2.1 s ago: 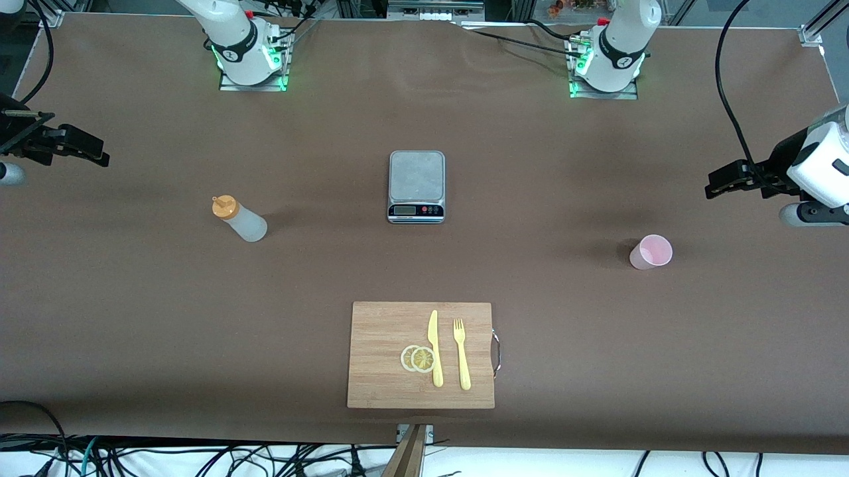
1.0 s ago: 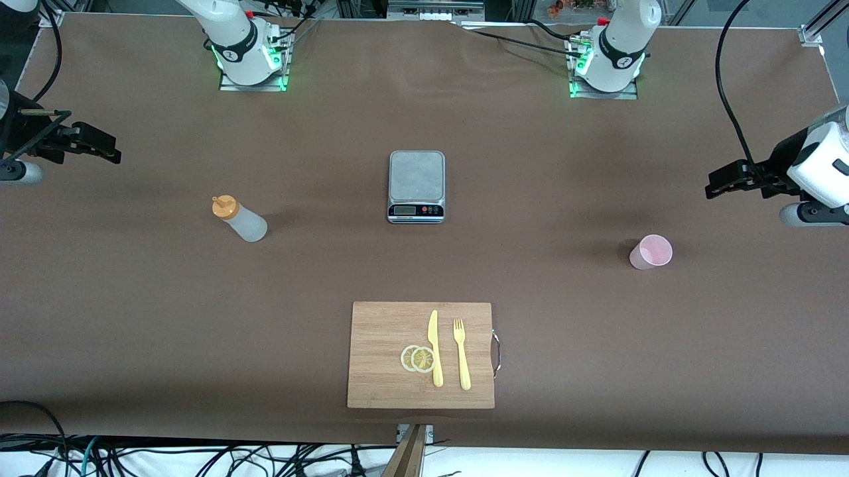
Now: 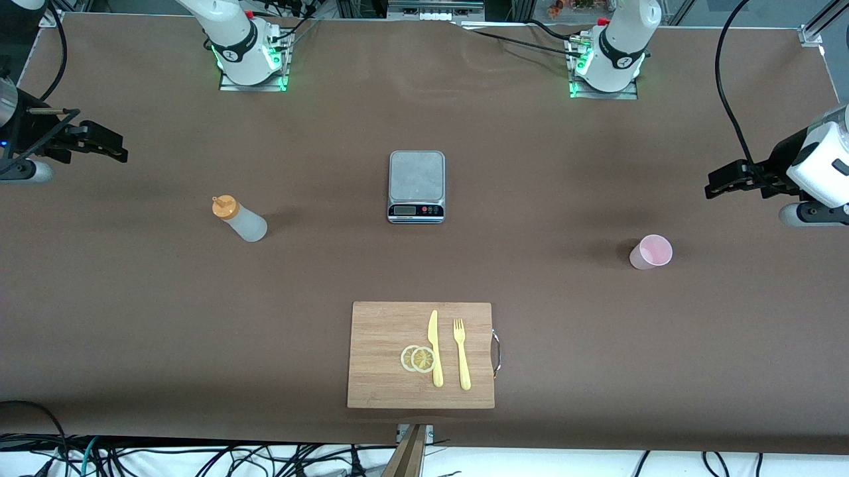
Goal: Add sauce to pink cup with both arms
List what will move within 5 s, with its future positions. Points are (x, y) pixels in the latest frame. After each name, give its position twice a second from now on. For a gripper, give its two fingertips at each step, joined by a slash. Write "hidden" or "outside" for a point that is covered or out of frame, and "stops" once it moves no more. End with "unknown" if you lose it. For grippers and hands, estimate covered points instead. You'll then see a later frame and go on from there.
pink cup: (651, 252) (651, 252) (651, 252) (651, 252) (651, 252) (651, 252) (651, 252) (651, 252) (651, 252) (626, 253) (558, 241)
robot's left gripper: (708, 193)/(759, 192) (708, 193)/(759, 192) (708, 194)/(758, 193) (709, 204)/(757, 202) (687, 240)/(728, 242) (670, 254)/(707, 257) (656, 253)/(690, 256) (663, 254)/(677, 255) (667, 253)/(669, 253) (653, 254)/(654, 255) (565, 240)/(566, 240)

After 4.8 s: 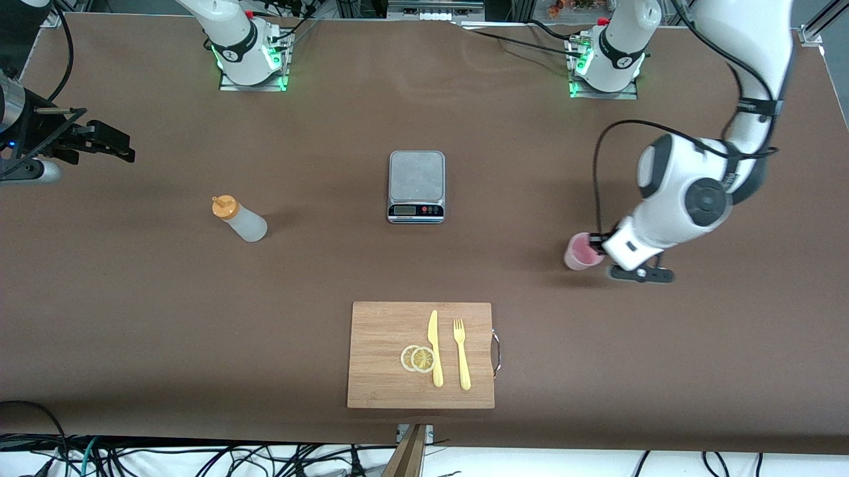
pink cup: (584, 252) (499, 217) (434, 180) (417, 167) stops
robot's left gripper: (597, 250)/(598, 250) (510, 214)/(511, 214) (451, 173)/(452, 173) (429, 161)/(430, 161) (431, 166)/(433, 166) (421, 167)/(441, 166) (430, 166)/(469, 164) (534, 198)/(579, 196) (678, 206)/(721, 201) (710, 199)/(757, 196) (700, 197)/(748, 197)
robot's right gripper: (79, 159)/(130, 158) (79, 159)/(130, 158) (79, 159)/(130, 158) (79, 160)/(130, 158) (79, 160)/(131, 158) (82, 161)/(133, 160) (96, 171)/(143, 158) (104, 203)/(133, 170) (150, 229)/(161, 192) (192, 239)/(192, 202) (218, 237)/(215, 202)

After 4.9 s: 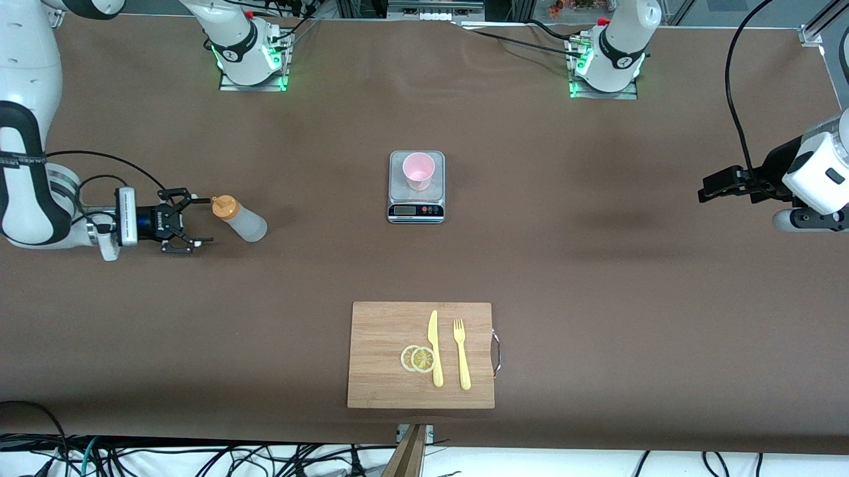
sauce bottle with orange cap: (241, 220) (241, 220) (254, 219) (275, 217) (297, 201) (320, 186) (342, 170) (354, 163) (359, 158) stops
robot's right gripper: (213, 237)/(210, 202) (241, 234)/(236, 200) (252, 223)/(248, 205) (288, 224)/(282, 206) (311, 209)/(306, 189) (318, 199)/(316, 179) (349, 181)/(350, 161) (358, 175)/(360, 156) stops

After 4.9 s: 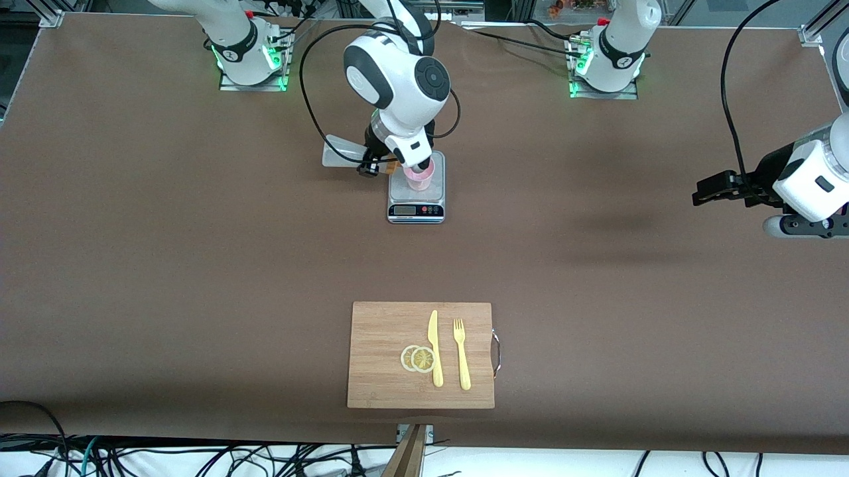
sauce bottle with orange cap: (359, 156) (361, 154) (358, 153) (354, 156) (351, 164) (331, 177) (293, 189) (256, 198) (252, 203) (248, 208) (245, 211)
robot's right gripper: (361, 171)/(364, 154) (367, 164)/(370, 151) (360, 167)/(365, 150) (359, 167)/(363, 155) (353, 174)/(357, 161) (340, 190)/(341, 175) (294, 197)/(293, 183) (267, 203)/(264, 190) (264, 206)/(261, 192) (256, 218)/(249, 187) (231, 228)/(221, 193)

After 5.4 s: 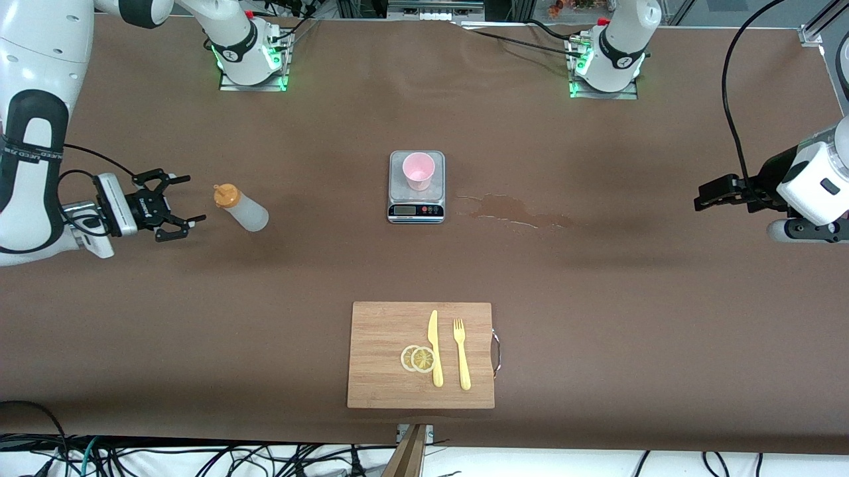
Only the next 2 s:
robot's right gripper: (205, 215)/(190, 178) (197, 216)/(182, 175) (167, 220)/(174, 176) (114, 205)/(152, 177) (96, 172)/(144, 162)

